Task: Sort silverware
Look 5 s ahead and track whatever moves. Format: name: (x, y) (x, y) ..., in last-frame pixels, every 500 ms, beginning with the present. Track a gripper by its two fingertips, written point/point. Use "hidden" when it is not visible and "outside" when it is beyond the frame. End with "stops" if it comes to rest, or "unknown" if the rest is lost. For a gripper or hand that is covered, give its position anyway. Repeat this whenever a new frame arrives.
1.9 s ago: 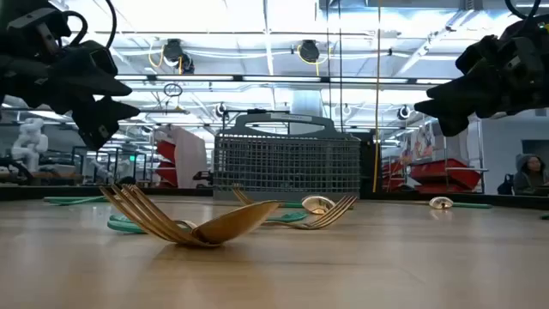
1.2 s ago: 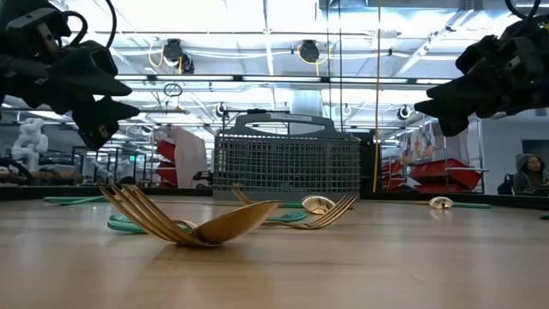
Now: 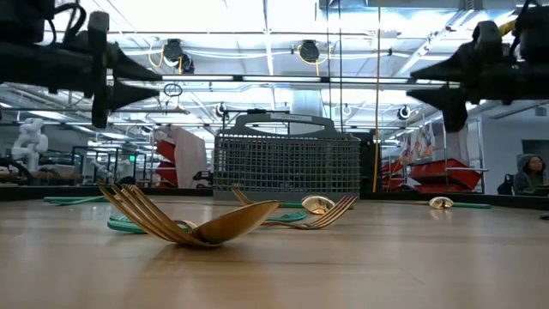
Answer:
robot's left gripper: (159, 92)/(162, 77) (159, 76)/(161, 60) (156, 103)/(161, 91) (153, 117)/(158, 106) stops

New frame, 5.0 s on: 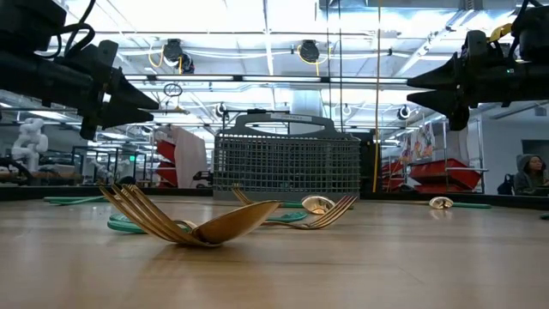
robot's left gripper: (153, 116)/(158, 106) (153, 116)/(158, 106) (153, 116)/(158, 106) (153, 116)/(158, 106) (153, 116)/(158, 106) (152, 112)/(158, 102) (169, 46)/(169, 28) (116, 87)/(124, 80) (101, 146)/(118, 145) (112, 174)/(129, 174) (115, 166)/(132, 163)
robot's right gripper: (407, 84)/(407, 97) (407, 84)/(407, 97) (407, 84)/(407, 97) (407, 84)/(407, 97) (407, 81)/(407, 94) (417, 37)/(413, 55) (415, 14)/(414, 30) (418, 64)/(419, 78) (409, 91)/(410, 101) stops

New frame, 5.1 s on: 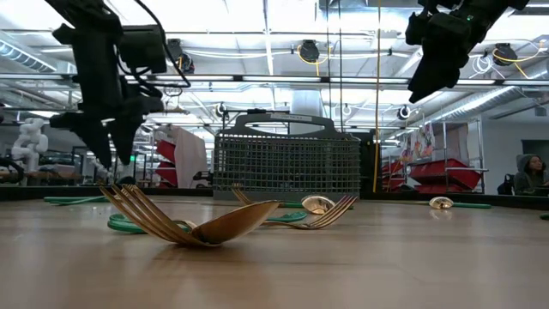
gold knife with green handle: (103, 199) (103, 199) (103, 199) (103, 199) (110, 196) (138, 180) (173, 160) (207, 140) (228, 128) hidden hidden
robot's left gripper: (108, 167)/(125, 164) (107, 167)/(123, 165) (106, 167)/(123, 165) (105, 187)/(121, 188) (107, 206)/(114, 207) (145, 170)/(145, 170) (223, 59)/(223, 59) (246, 90)/(246, 90) (240, 113)/(244, 113) (244, 80)/(247, 78) (257, 93)/(258, 89)
robot's right gripper: (409, 90)/(411, 101) (409, 90)/(410, 101) (408, 90)/(409, 101) (402, 86)/(404, 97) (403, 86)/(404, 97) (403, 86)/(404, 97) (398, 83)/(401, 95) (400, 84)/(402, 96) (400, 84)/(402, 95) (386, 94)/(387, 107) (384, 139)/(382, 148)

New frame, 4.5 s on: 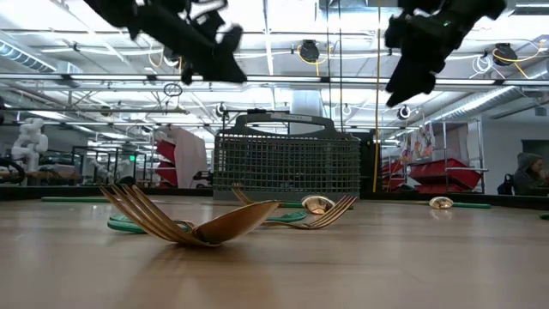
gold fork with green handle: (290, 203) (290, 203) (290, 203) (289, 202) (287, 202) (283, 202) (268, 201) (252, 201) stops
robot's left gripper: (244, 80)/(247, 78) (257, 93)/(258, 89) (281, 149)/(284, 146) (292, 188)/(296, 187) (286, 210)/(287, 210) (270, 189)/(270, 189) (237, 165)/(238, 164) (229, 178)/(232, 176) (190, 156)/(204, 153) (198, 174)/(216, 164) (189, 186)/(207, 177)
robot's right gripper: (386, 94)/(387, 107) (384, 139)/(382, 148) (388, 139)/(388, 149) (389, 139)/(388, 149) (389, 139)/(388, 149) (385, 137)/(384, 148) stops

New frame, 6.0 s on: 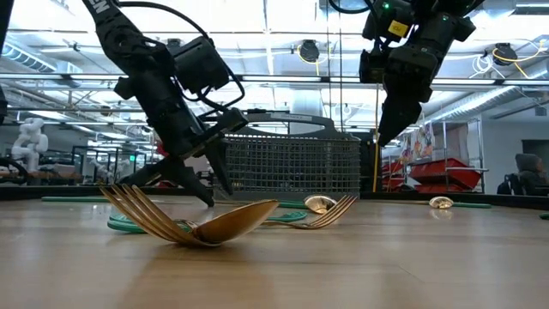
gold fork with green handle: (260, 201) (263, 201) (258, 186) (244, 148) (228, 102) (216, 78) (212, 90) (208, 103) (217, 116) (226, 129) (234, 143)
gold spoon with green handle: (325, 204) (325, 204) (337, 205) (368, 206) (374, 206) stops
robot's left gripper: (213, 207)/(231, 196) (225, 199)/(228, 197) (231, 186)/(231, 186) (199, 134)/(199, 134) (184, 74)/(184, 74) (182, 55)/(182, 55) (187, 67)/(187, 67) (193, 70)/(193, 70) (209, 78)/(209, 78) (221, 77)/(219, 79) (227, 56)/(226, 62)
robot's right gripper: (381, 133)/(380, 145) (381, 133)/(380, 145) (380, 133)/(380, 145) (379, 133)/(378, 144) (371, 128)/(370, 140) stops

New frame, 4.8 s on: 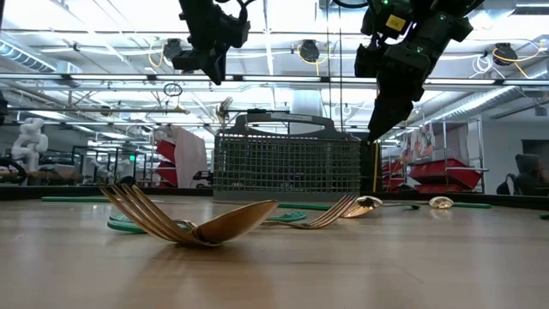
gold fork with green handle: (231, 137) (239, 152) stops
gold knife with green handle: (266, 204) (266, 204) (266, 204) (266, 204) (266, 196) (255, 150) (241, 90) (247, 85) (263, 119) (264, 147) (264, 163)
robot's left gripper: (223, 77)/(219, 82) (225, 11)/(227, 13) outside outside outside outside outside outside outside outside (112, 116)/(112, 117)
robot's right gripper: (370, 130)/(370, 140) (336, 144)/(338, 153) (279, 181)/(282, 177) (286, 240)/(290, 236) (277, 216)/(277, 216) (268, 163)/(268, 163) (235, 70)/(235, 70) (248, 88)/(248, 88) (260, 119)/(263, 120) (259, 74)/(271, 82) outside/(319, 9)

